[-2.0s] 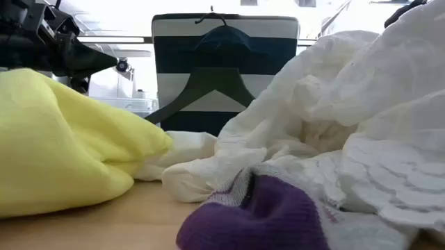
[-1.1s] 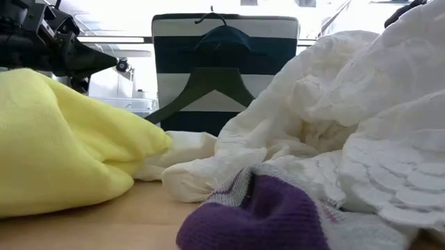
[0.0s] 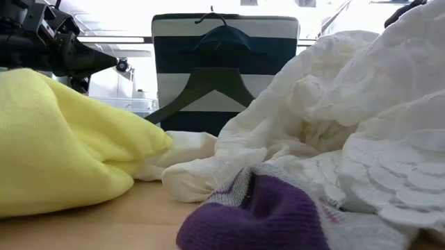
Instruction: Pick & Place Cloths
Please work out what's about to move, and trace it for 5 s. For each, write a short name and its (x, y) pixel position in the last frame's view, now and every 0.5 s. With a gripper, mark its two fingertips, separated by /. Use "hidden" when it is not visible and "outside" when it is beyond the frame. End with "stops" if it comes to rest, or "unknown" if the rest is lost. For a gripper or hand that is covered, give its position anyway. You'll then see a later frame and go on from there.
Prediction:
robot's right gripper: (337, 61)/(329, 71) (337, 61)/(329, 70) (337, 61)/(329, 70) (337, 61)/(329, 70) (337, 61)/(329, 71) (337, 57)/(330, 73) (337, 46)/(332, 63) (346, 47)/(347, 63) (370, 47)/(376, 65) (408, 79)/(424, 92) (414, 97)/(426, 109)

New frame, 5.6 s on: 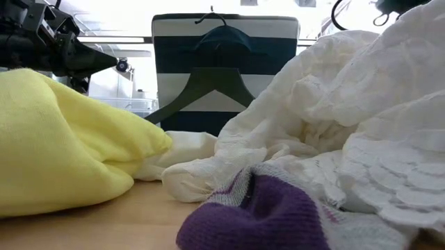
robot's right gripper: (406, 102)/(419, 118) (409, 109)/(429, 126) (417, 124)/(443, 140) (404, 150)/(430, 161) (385, 158)/(408, 164) (397, 159)/(403, 160) (388, 137)/(389, 138) (363, 81)/(363, 81) (353, 64)/(353, 64) (363, 75)/(363, 75) (353, 85)/(353, 85)

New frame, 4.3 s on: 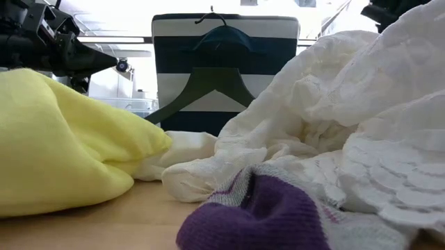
robot's right gripper: (363, 73)/(363, 73) (354, 79)/(354, 79) (356, 99)/(355, 99) (362, 109)/(362, 109) (365, 114)/(365, 114) (354, 127)/(353, 127) (357, 131)/(357, 131) (363, 148)/(363, 148) (360, 158)/(360, 158) (361, 159)/(357, 159) (381, 155)/(373, 152)

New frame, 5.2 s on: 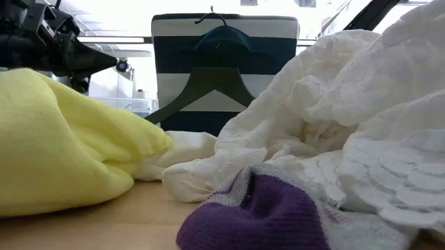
white lace garment: (344, 125) (344, 125) (344, 125) (344, 125) (344, 125) (344, 125) (344, 125) (343, 127) (338, 135) (334, 142) (336, 140)
robot's right gripper: (386, 153)/(378, 149) (378, 127)/(375, 124) (366, 101)/(375, 108) (375, 72)/(381, 87) (378, 36)/(368, 62) (403, 4)/(369, 41) (429, 49)/(380, 79) outside/(384, 87) outside/(376, 168) (435, 218)/(362, 194) (410, 201)/(384, 194)

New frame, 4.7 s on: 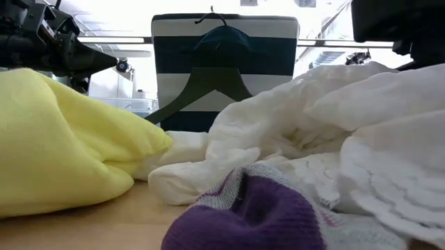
white lace garment: (334, 143) (337, 138) (330, 82) (315, 29) (299, 3) hidden hidden (239, 5) (216, 18) hidden hidden
purple and gray sock: (281, 212) (281, 212) (271, 207) (266, 204) stops
robot's right gripper: (427, 220)/(366, 198) (402, 172)/(395, 171) (375, 50)/(371, 56) outside outside outside outside outside (222, 4)/(223, 6) (220, 32)/(221, 34) (222, 71)/(224, 72)

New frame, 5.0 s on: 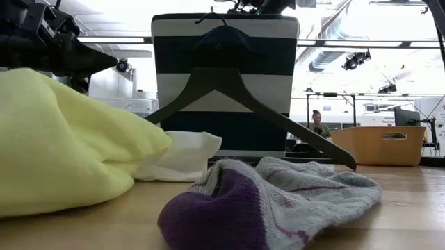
robot's right gripper: (222, 71)/(224, 72) (227, 85)/(229, 87) (220, 77)/(228, 86) (238, 31)/(245, 46) (297, 0)/(305, 18) outside outside outside outside outside outside

